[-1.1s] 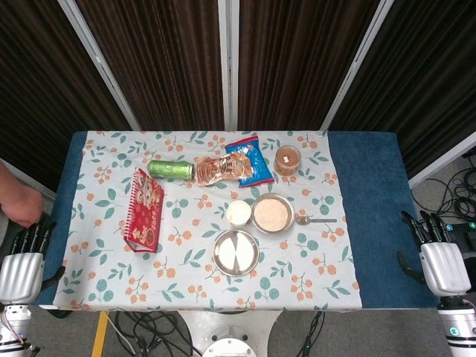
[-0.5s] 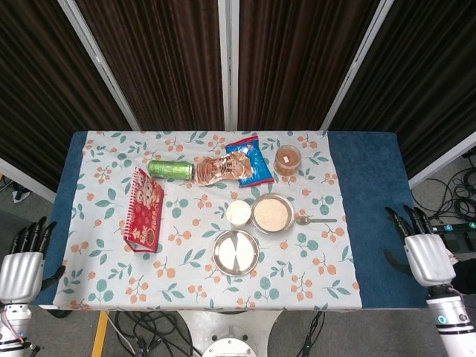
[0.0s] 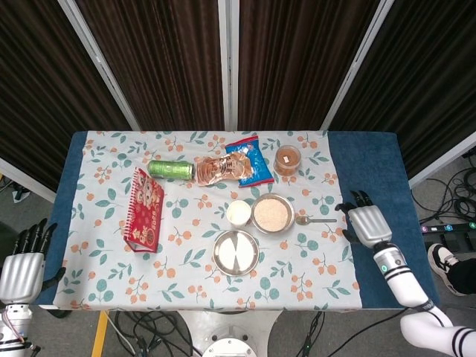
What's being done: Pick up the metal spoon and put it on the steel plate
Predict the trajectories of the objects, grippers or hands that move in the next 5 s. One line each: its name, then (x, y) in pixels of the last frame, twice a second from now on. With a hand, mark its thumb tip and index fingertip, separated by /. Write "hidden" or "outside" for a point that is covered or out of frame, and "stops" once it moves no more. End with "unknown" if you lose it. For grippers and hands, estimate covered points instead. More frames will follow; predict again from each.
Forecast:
metal spoon: (315, 220) (315, 220) (315, 220) (315, 220) (315, 220) (317, 220) (319, 209) (298, 206) (285, 207) (282, 208) (289, 207)
right robot hand: (344, 231)/(335, 208) (329, 226)/(323, 211) (325, 226)/(320, 215) (323, 225)/(319, 216) (322, 225)/(319, 217) (323, 225)/(320, 218) (327, 213)/(322, 206) (301, 210)/(294, 202) (287, 209)/(278, 200) (284, 210)/(276, 202) (294, 209)/(286, 201)

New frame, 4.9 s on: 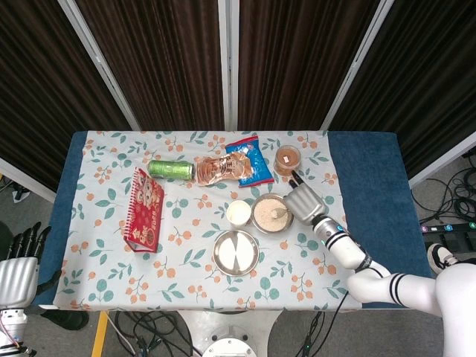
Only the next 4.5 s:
metal spoon: (291, 209) (283, 197) (254, 204) (247, 202) (242, 200) (246, 199) (244, 225) (239, 242) stops
right robot hand: (295, 212)/(286, 205) (291, 199)/(283, 189) (258, 205)/(248, 196) (253, 202)/(239, 191) (249, 196)/(241, 189) (254, 194)/(248, 188) (249, 222)/(238, 217) (244, 242)/(231, 241) (241, 248)/(228, 240) (312, 240)/(298, 212)

